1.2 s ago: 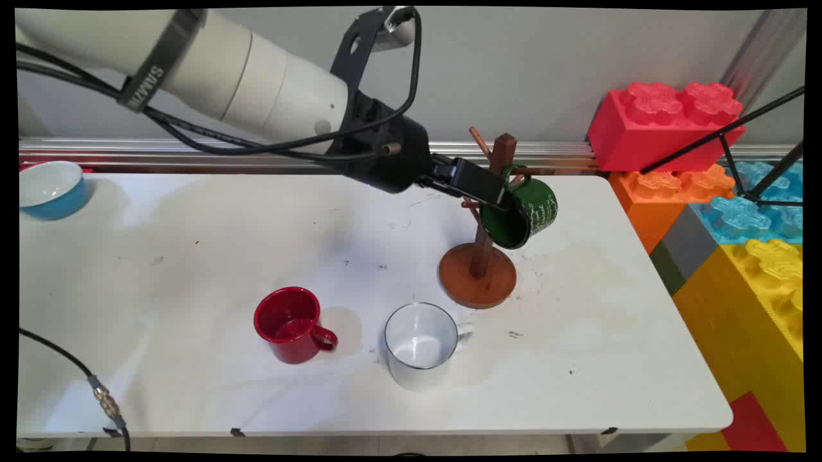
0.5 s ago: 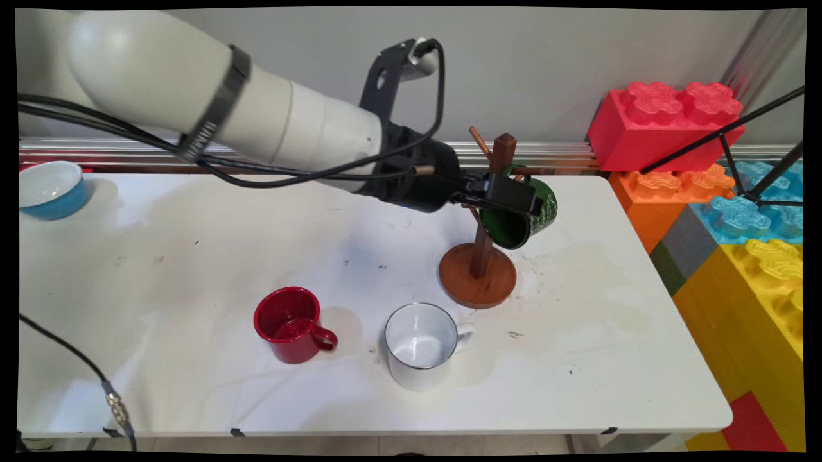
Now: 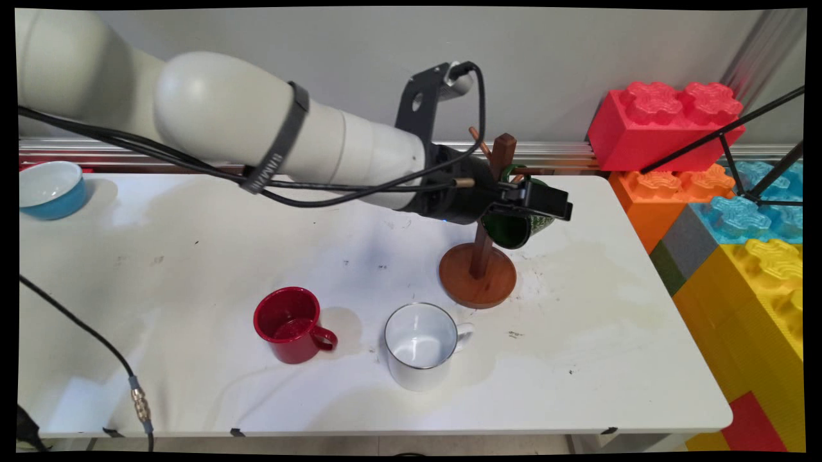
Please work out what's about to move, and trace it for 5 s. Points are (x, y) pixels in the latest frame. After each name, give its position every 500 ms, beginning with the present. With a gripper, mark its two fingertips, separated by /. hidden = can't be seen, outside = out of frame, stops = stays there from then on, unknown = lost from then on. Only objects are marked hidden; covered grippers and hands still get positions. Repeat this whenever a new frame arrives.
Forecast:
green mug with white lettering: (519, 210) (519, 210) (521, 211) (530, 210) (548, 206) (570, 204) (558, 206) (523, 210) (424, 202) (340, 194) (327, 194)
black two-finger gripper: (570, 210)/(548, 216) (580, 214)/(556, 219) (571, 214)/(552, 219) (556, 213)/(546, 217) (564, 210)/(558, 213) (588, 205)/(582, 207) (570, 210)/(564, 212) (527, 219)/(523, 220) (422, 215)/(421, 211) (332, 211)/(335, 203) (317, 212)/(321, 204)

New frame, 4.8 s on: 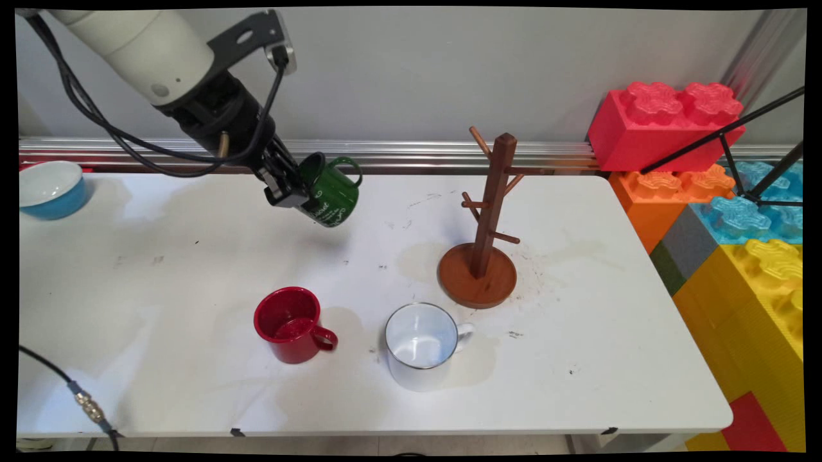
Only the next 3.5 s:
green mug with white lettering: (326, 190) (329, 200) (342, 226) (347, 244) (348, 254) stops
black two-finger gripper: (316, 208)/(320, 200) (318, 218)/(322, 210) (332, 242)/(335, 234) (338, 258)/(340, 250) (342, 267)/(344, 259) (343, 272)/(344, 257) (350, 280)/(347, 248) (358, 286)/(351, 241)

